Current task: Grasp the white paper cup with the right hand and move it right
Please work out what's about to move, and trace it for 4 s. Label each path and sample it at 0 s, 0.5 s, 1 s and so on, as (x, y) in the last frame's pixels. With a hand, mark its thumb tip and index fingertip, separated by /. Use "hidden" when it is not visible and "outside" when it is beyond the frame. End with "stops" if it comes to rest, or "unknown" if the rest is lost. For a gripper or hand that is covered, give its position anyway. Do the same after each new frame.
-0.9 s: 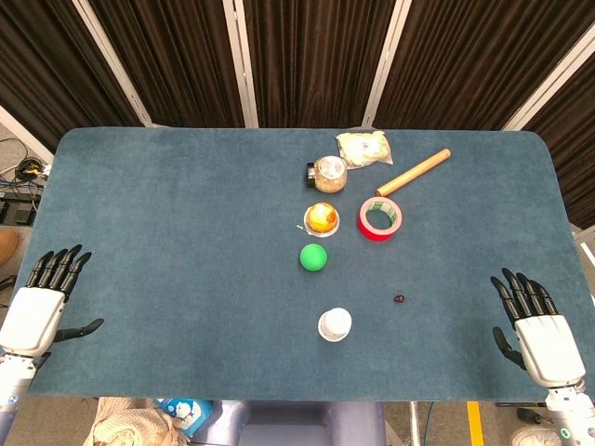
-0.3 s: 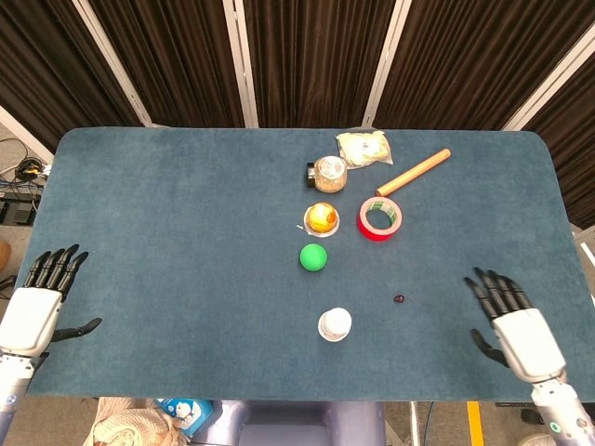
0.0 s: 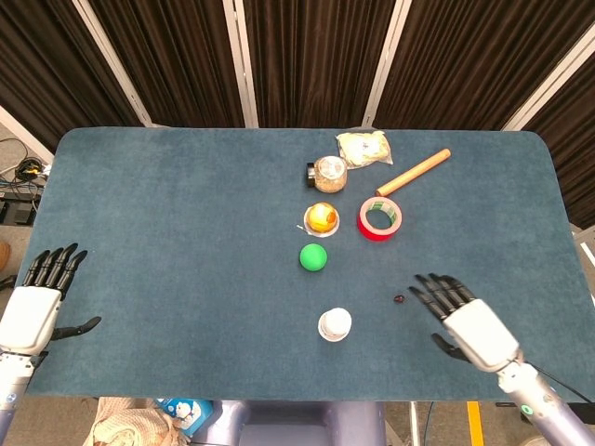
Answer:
white paper cup: (335, 324) (335, 324) (335, 324) (336, 326) (342, 323) (369, 301) (393, 296) (405, 296) (408, 293)
right robot hand: (433, 335)/(409, 287) (379, 356)/(343, 317) (366, 351)/(330, 312) (358, 345)/(327, 310) (357, 337)/(335, 310) (383, 317)/(363, 288) (404, 310)/(386, 282) (418, 309)/(401, 281) (433, 305)/(410, 262)

